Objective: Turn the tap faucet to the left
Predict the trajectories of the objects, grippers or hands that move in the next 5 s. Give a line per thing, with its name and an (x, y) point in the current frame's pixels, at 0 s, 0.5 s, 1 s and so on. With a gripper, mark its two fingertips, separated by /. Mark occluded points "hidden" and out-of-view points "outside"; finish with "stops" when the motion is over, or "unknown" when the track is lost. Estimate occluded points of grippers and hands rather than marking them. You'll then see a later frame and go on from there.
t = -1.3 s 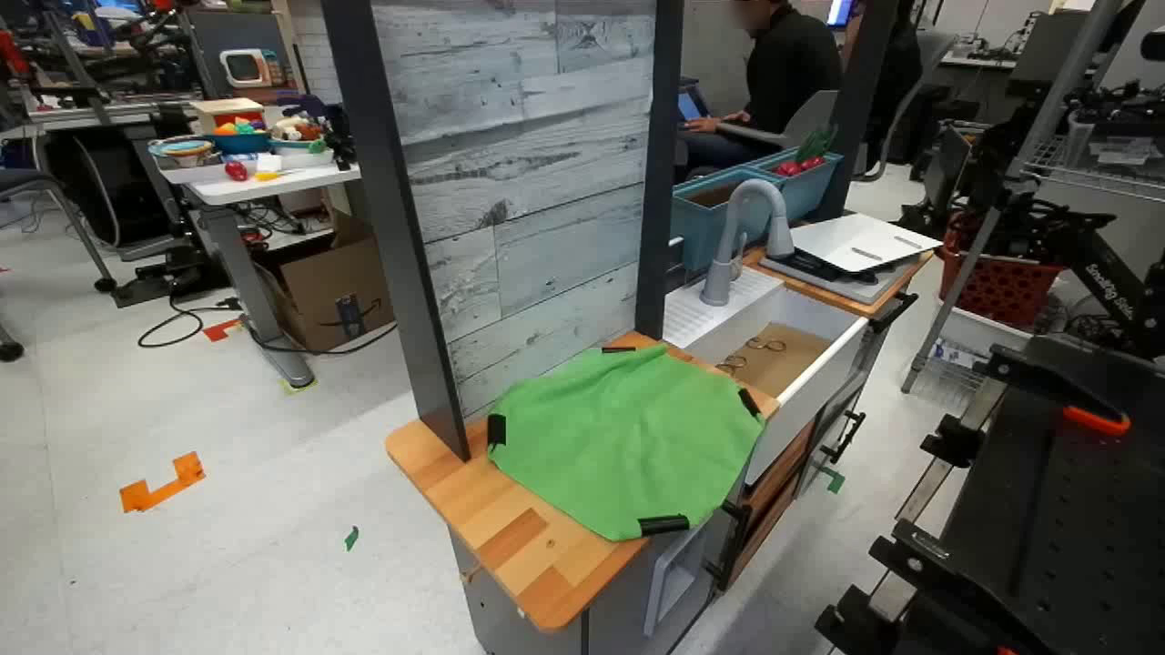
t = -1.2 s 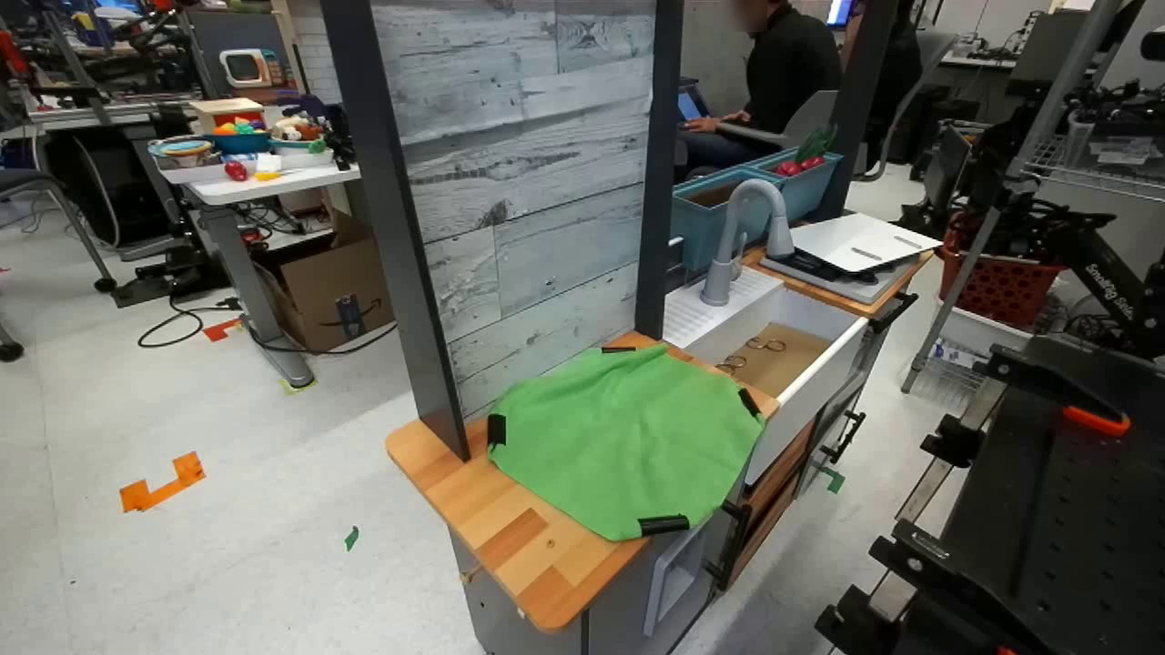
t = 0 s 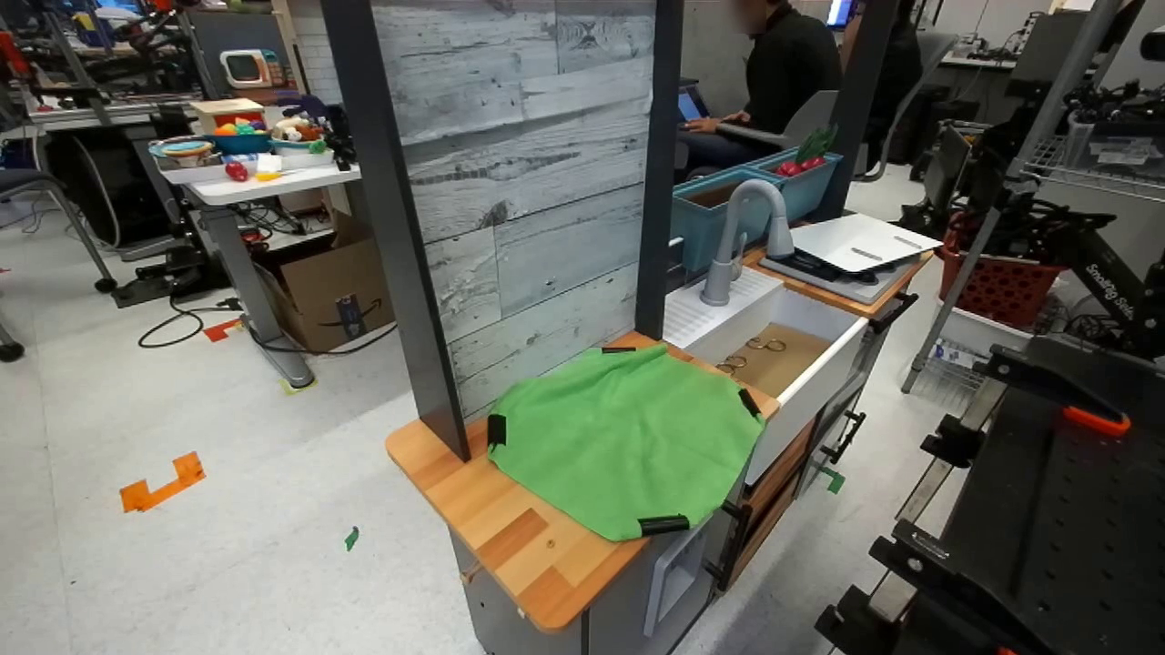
gripper: outside outside (898, 29)/(823, 47) (891, 99)/(826, 118) (851, 166)/(800, 177) (841, 175)/(791, 185) (815, 155)/(769, 173) (799, 174)/(755, 192) (787, 188)/(746, 200) (797, 202)/(759, 212) (780, 221)/(766, 225)

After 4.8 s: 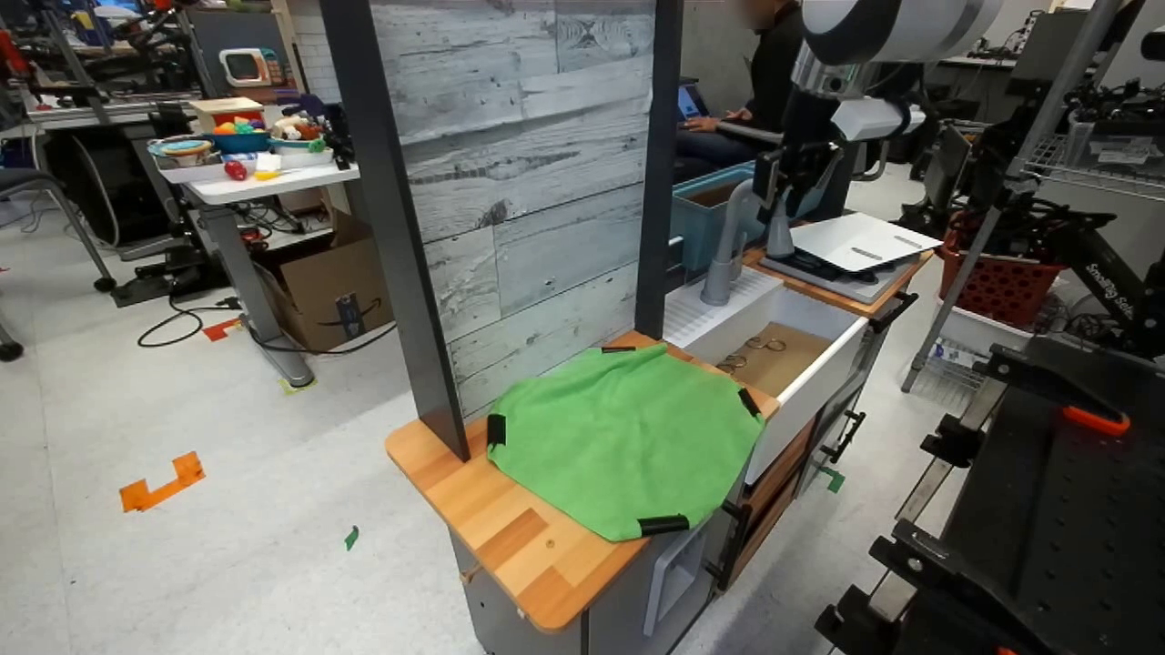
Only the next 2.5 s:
gray curved faucet: (745, 237) (745, 237) (740, 237) (727, 238) (720, 237) (718, 237)
gripper: (787, 216)/(763, 223) (778, 223)/(767, 226) (772, 226)/(761, 227) (744, 228)/(730, 226) (726, 225)/(711, 222) (718, 223)/(683, 215)

